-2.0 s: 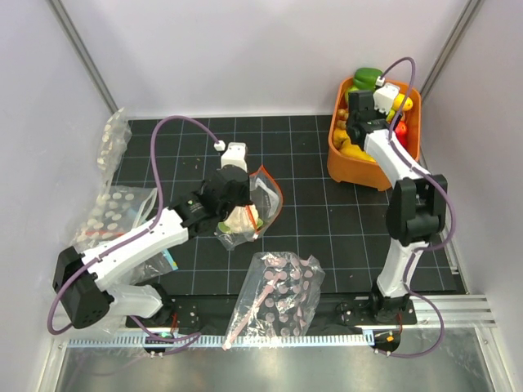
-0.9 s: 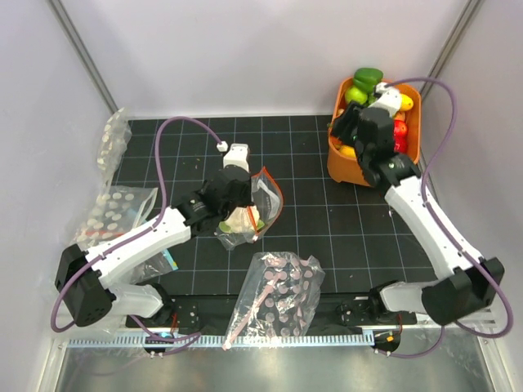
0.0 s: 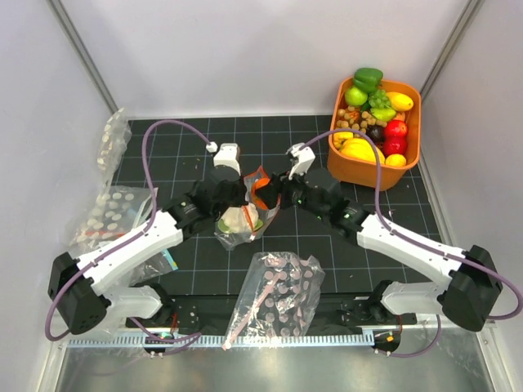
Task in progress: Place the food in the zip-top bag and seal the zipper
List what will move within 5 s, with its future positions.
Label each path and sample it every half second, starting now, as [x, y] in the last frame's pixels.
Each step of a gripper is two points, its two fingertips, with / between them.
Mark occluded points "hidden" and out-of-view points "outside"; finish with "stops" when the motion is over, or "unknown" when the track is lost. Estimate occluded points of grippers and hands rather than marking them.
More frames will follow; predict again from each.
small orange pumpkin: [264, 194] [259, 210] stops
green bell pepper: [368, 79] [368, 79] [368, 79] [368, 79] [368, 79] [363, 94] [351, 104] [344, 108] [344, 107] [345, 109] [347, 112]
green apple: [355, 96] [355, 96] [355, 96] [355, 96] [355, 96] [351, 111] [339, 123] [333, 127] stops
orange plastic bin: [374, 134] [374, 134] [374, 134] [374, 134] [374, 134] [371, 150] [367, 160] stops
bunch of brown longans: [355, 120] [355, 120] [355, 120] [355, 120] [355, 120] [350, 135] [346, 148] [344, 154] [344, 156] [350, 149] [359, 136]
robot's right gripper: [257, 191]/[271, 186] [249, 193]/[274, 184] [294, 162]/[323, 163] [341, 137]/[367, 149] [367, 135]/[368, 135] [352, 172]/[352, 172] [358, 190]/[369, 195] [341, 159]/[366, 168] [341, 147]/[363, 154] [356, 153]/[363, 156] [374, 129]/[381, 133]

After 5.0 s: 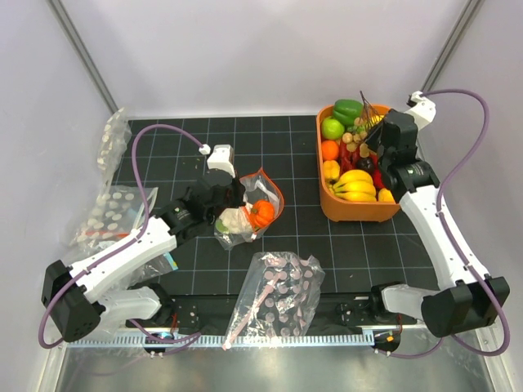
green bell pepper: [347, 112] [347, 112] [347, 112] [349, 109] [347, 112] hidden [353, 127] [327, 153] [287, 186] [261, 202] [258, 201]
bunch of brown longans: [360, 136] [357, 162] stops
robot's right gripper: [375, 129]/[381, 133] [360, 127]/[386, 142] [338, 118]/[363, 128] [338, 111]/[365, 117] [337, 89]/[365, 93] [336, 113]/[362, 117] [344, 121]/[367, 126] [315, 139]/[339, 143] [277, 188]/[296, 181] [249, 210]/[267, 199] [242, 210]/[259, 201]

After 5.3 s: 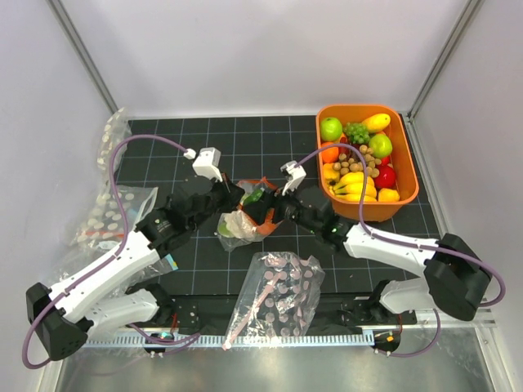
clear zip-top bag with orange zipper: [249, 215] [250, 214] [242, 216] [242, 216] [242, 215] [237, 212] [265, 206] [258, 208] [239, 210] stops
white cauliflower: [238, 225] [239, 225] [229, 226] [227, 226] [227, 224] [224, 223] [270, 219] [260, 219] [221, 221] stops
small orange pumpkin: [264, 220] [264, 218] [256, 223] [254, 223] [255, 221] [252, 220] [276, 219] [266, 221] [241, 229] stops
green bell pepper: [256, 201] [267, 197] [255, 206] [252, 206] [250, 204] [242, 201] [259, 199] [259, 199] [246, 201] stops
robot's left gripper: [243, 190]/[243, 190] [243, 188]/[243, 188] [246, 190]/[246, 190] [247, 190]/[247, 190] [239, 185]/[239, 185] [227, 182]/[228, 182] [238, 185]/[239, 185] [223, 180]/[223, 180] [234, 185]/[234, 185] stops
robot's right gripper: [245, 206]/[263, 198] [256, 199]/[275, 193] [241, 213]/[260, 205] [236, 214]/[259, 204] [252, 199]/[278, 191] [262, 199]/[276, 196] [293, 185]/[294, 185] [276, 192]/[295, 188] [310, 167]/[335, 169] [334, 124]/[357, 139] [324, 120]/[342, 137]

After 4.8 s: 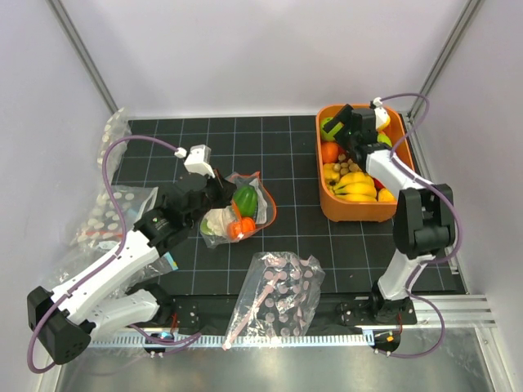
clear zip-top bag with orange zipper: [239, 210] [239, 210] [239, 211] [240, 212] [240, 212] [241, 213] [240, 214] [241, 211] [238, 210] [242, 209] [266, 211]
white cauliflower: [221, 221] [221, 221] [221, 221] [221, 222] [222, 222] [224, 224] [225, 222] [228, 223] [227, 223] [236, 223] [275, 225]
small orange pumpkin: [241, 229] [241, 229] [242, 229] [243, 230] [244, 230] [246, 230] [244, 232] [247, 230] [247, 228] [252, 227] [274, 233]
green bell pepper: [245, 201] [245, 201] [247, 201] [249, 203] [250, 203] [249, 202] [246, 200] [243, 200] [239, 201] [240, 199] [261, 199]
green apple: [330, 129] [330, 129] [340, 116] [323, 130] [281, 186] [259, 199] [242, 212] [237, 215] [232, 215] [234, 214] [256, 216]
robot's left gripper: [234, 185]/[234, 185] [234, 185]/[235, 185] [236, 186]/[236, 186] [239, 188]/[239, 188] [240, 188]/[240, 188] [240, 187]/[240, 187] [239, 188]/[239, 188] [234, 185]/[234, 185] [223, 182]/[223, 182] [225, 182]/[225, 182] [256, 197]/[278, 201]
robot's right gripper: [327, 126]/[345, 142] [326, 121]/[339, 135] [334, 111]/[349, 124] [314, 132]/[332, 139] [277, 185]/[294, 181] [253, 204]/[269, 194] [230, 222]/[245, 209] [242, 207]/[264, 195] [250, 198]/[270, 192] [267, 198]/[267, 198] [278, 190]/[278, 190]

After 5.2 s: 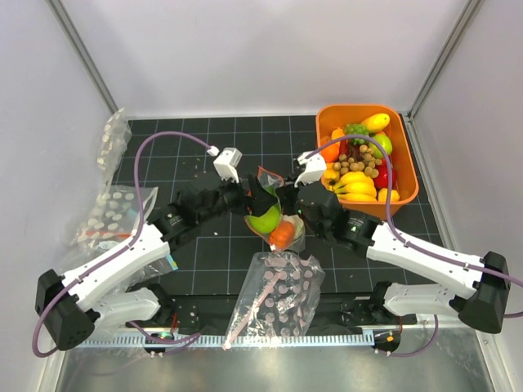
clear zip-top bag with orange zipper: [275, 212] [277, 210] [274, 210] [258, 211] [255, 211] [258, 210] [257, 210] [256, 209] [258, 206] [272, 200] [284, 200]
white cauliflower: [288, 225] [291, 224] [289, 225] [271, 229] hidden hidden hidden hidden hidden [266, 224] [278, 226]
small orange pumpkin: [282, 234] [283, 231] [280, 230] [260, 236] [256, 237] [262, 238] [258, 242] [256, 240] [258, 236] [270, 225] [271, 222]
green bell pepper: [269, 198] [270, 198] [262, 197] [249, 197] [247, 197] [249, 194] [248, 198] [247, 199] hidden hidden hidden
green apple: [264, 217] [266, 215] [263, 212] [250, 216] [250, 218] [257, 218] hidden hidden hidden [272, 200] [281, 198]
pink polka-dot zip bag: [276, 297] [276, 297] [276, 297] [275, 302] [275, 304] [275, 304] [275, 304] [275, 305] [275, 306] stops
robot's left gripper: [255, 194]/[276, 198] [256, 191]/[261, 192] [247, 188]/[247, 188] [235, 185]/[235, 185] [235, 185]/[236, 185] [236, 185]/[236, 185] [241, 186]/[241, 186] [238, 186]/[239, 186] [234, 188]/[256, 186] [258, 193]/[277, 206] [275, 205]/[289, 230]
robot's right gripper: [279, 189]/[279, 189] [282, 187]/[283, 187] [262, 195]/[280, 192] [235, 216]/[260, 205] [235, 218]/[263, 204] [238, 213]/[267, 201] [231, 219]/[258, 206] [242, 214]/[250, 209] [255, 206]/[255, 206] [285, 189]/[285, 189] [291, 184]/[291, 184]

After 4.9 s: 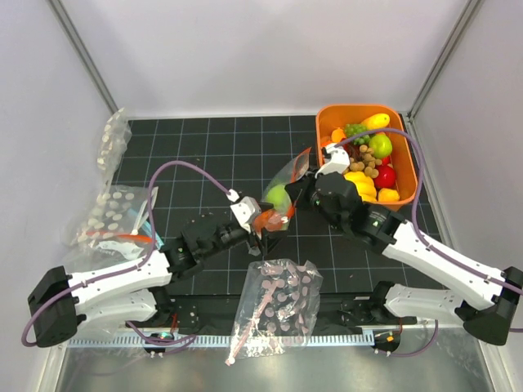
clear zip-top bag with orange zipper: [281, 198] [291, 205] [286, 209] [263, 206] [264, 218] [272, 237] stops
white cauliflower: [275, 225] [287, 229] [278, 232] [254, 229] [252, 237] [264, 251] stops
small orange pumpkin: [268, 221] [281, 223] [275, 223] [254, 216] [254, 223] [262, 234] [262, 236] stops
green apple: [279, 198] [289, 200] [289, 203] [269, 199] [273, 208] [286, 223] [286, 229] [287, 235] stops
robot's left gripper: [274, 206]/[289, 230] [280, 212]/[286, 222] [280, 212]/[281, 212] [256, 194]/[256, 194] [264, 207]/[264, 207] [273, 216]/[273, 216] [275, 220]/[275, 220] [275, 218]/[276, 221] [276, 219]/[276, 219] [277, 222]/[277, 222] [275, 218]/[275, 218]
robot's right gripper: [288, 186]/[289, 186] [291, 184]/[291, 184] [290, 184]/[293, 184] [279, 183]/[302, 178] [268, 214]/[283, 191] [266, 226]/[275, 200] [269, 219]/[271, 211] [270, 217]/[271, 213] [268, 223]/[273, 208] [268, 223]/[272, 208] [269, 216]/[271, 212]

